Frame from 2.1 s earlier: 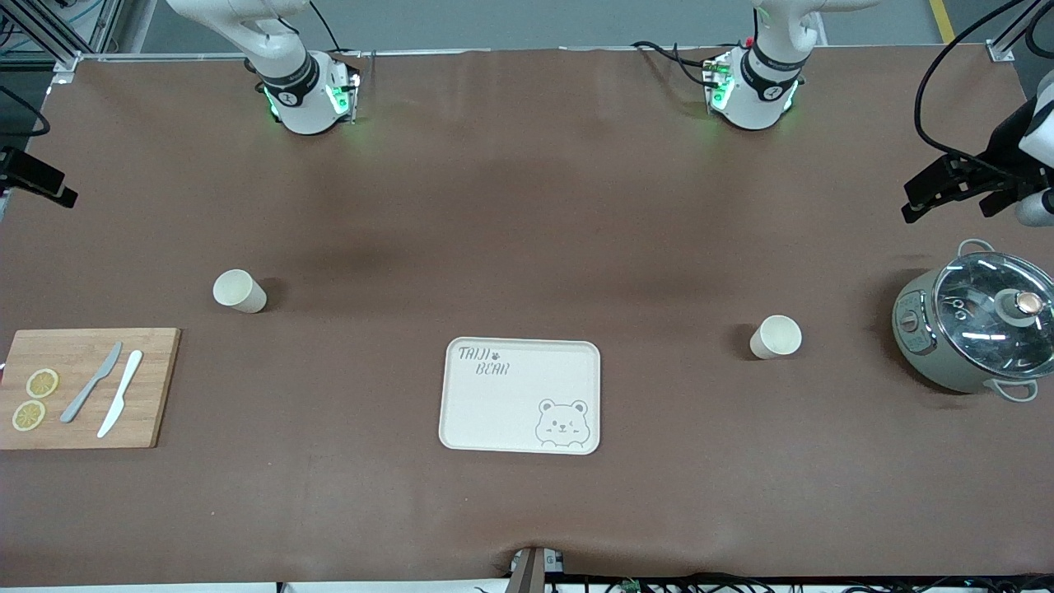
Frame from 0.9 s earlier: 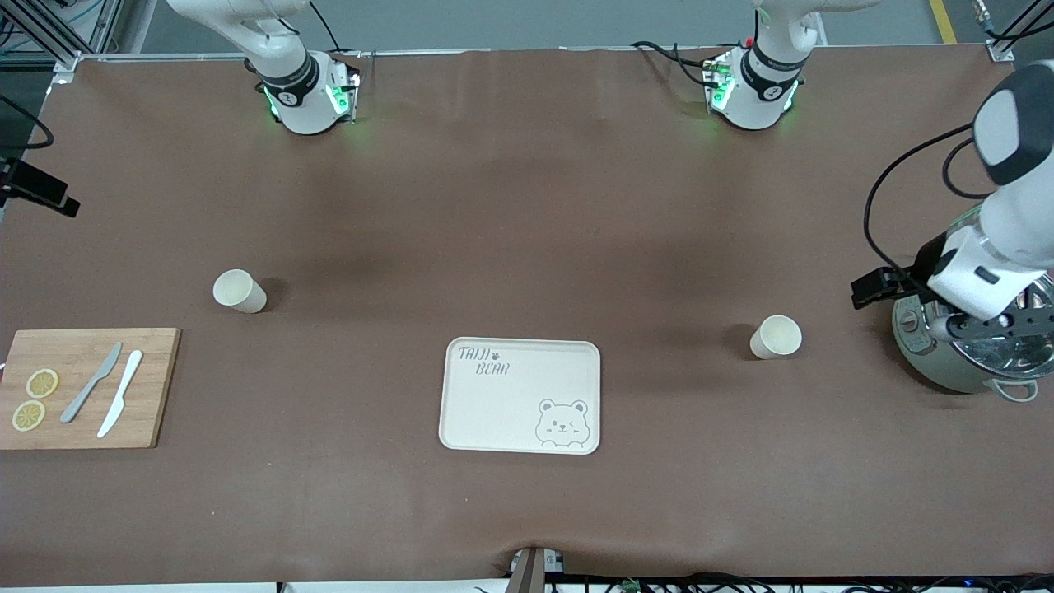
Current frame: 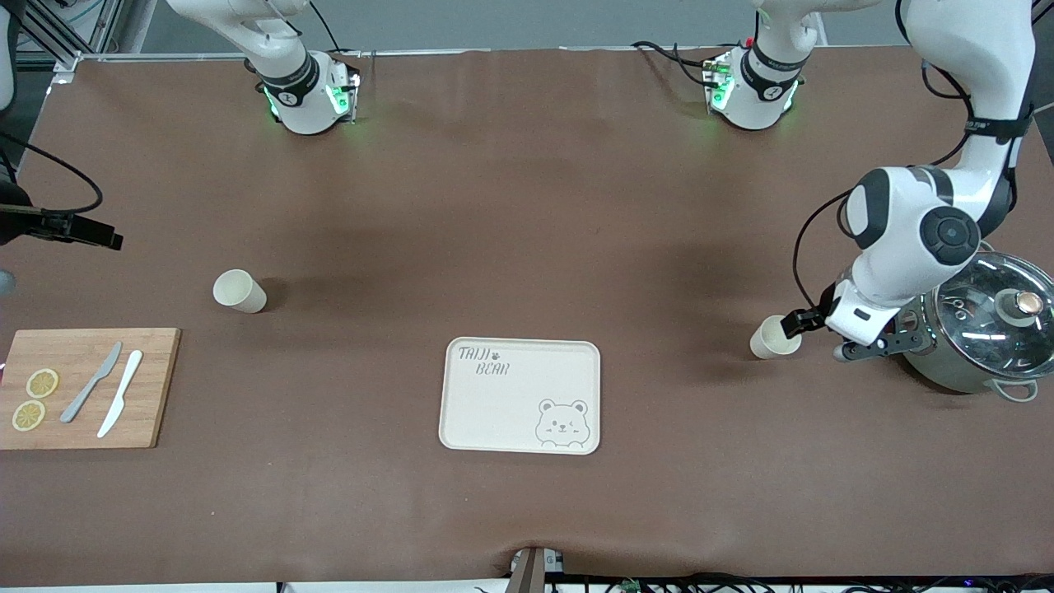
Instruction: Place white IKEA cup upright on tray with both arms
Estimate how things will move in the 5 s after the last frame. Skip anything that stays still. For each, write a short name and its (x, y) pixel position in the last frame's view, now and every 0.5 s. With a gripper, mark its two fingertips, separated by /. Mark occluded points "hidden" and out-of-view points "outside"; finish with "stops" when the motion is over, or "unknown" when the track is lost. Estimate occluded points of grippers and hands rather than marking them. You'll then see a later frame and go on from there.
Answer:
white cup: (239, 292) (239, 292) (239, 292) (239, 292) (239, 292) (240, 290) (242, 287) (247, 302) (305, 327) (385, 353) (441, 367)
white cup: (776, 338) (775, 338) (771, 348) (743, 364) (667, 374) (612, 387) (586, 385) (572, 374) stops
robot's left gripper: (788, 336)/(827, 328) (781, 343)/(802, 339) (790, 345)/(792, 345) (766, 369)/(767, 369) (677, 369)/(678, 369) (614, 386)/(615, 385) (597, 381)/(598, 380) (582, 370)/(583, 369) (574, 378)/(595, 365) (635, 405)/(674, 376) (736, 412)/(779, 383)
robot's right gripper: (59, 234)/(120, 243) (89, 255)/(141, 265) (132, 269)/(179, 279) (159, 277)/(201, 287) (179, 278)/(216, 288) (215, 286)/(227, 289) (227, 281)/(229, 282) (208, 298)/(209, 298) (286, 322)/(287, 323) (384, 336)/(385, 338) (451, 361)/(452, 362)

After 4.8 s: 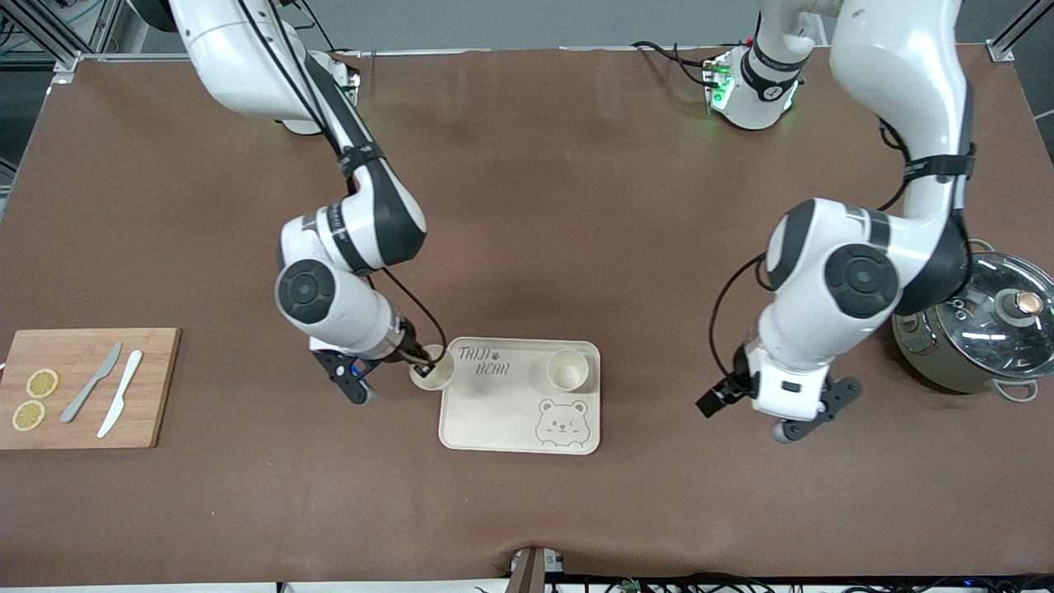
white cup: (432, 367) (454, 367) (476, 366) stops
robot's left gripper: (707, 410)/(749, 380) (756, 407)/(802, 380) (805, 378)/(858, 358) (884, 345)/(946, 331) (906, 313)/(972, 302) (934, 254)/(1004, 242) (920, 215)/(991, 206) (928, 213)/(998, 206) (925, 215)/(996, 209) (915, 212)/(986, 207) (914, 210)/(985, 205)
robot's right gripper: (422, 355)/(423, 356) (464, 358)/(465, 359) (468, 355)/(470, 356) (461, 351)/(478, 369) (433, 331)/(466, 365) (337, 313)/(375, 346) (249, 286)/(292, 309) (141, 283)/(192, 291) (60, 248)/(119, 251) (27, 210)/(90, 212) (35, 212)/(98, 212)

